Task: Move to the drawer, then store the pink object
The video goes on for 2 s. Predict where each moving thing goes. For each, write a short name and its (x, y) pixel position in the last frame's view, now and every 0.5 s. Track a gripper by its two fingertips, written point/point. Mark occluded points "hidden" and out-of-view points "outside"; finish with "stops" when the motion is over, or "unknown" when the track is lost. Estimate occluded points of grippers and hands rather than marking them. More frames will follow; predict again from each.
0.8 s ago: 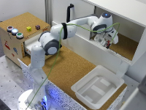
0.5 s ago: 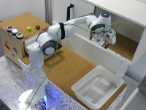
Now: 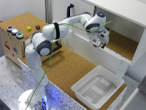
pink block: (95, 45) (82, 43) (68, 41) (54, 38) (44, 38)
gripper: (99, 43)/(96, 41) (86, 41)/(83, 40) (71, 38)/(68, 38) (56, 35)/(53, 36) (46, 34)/(43, 35)

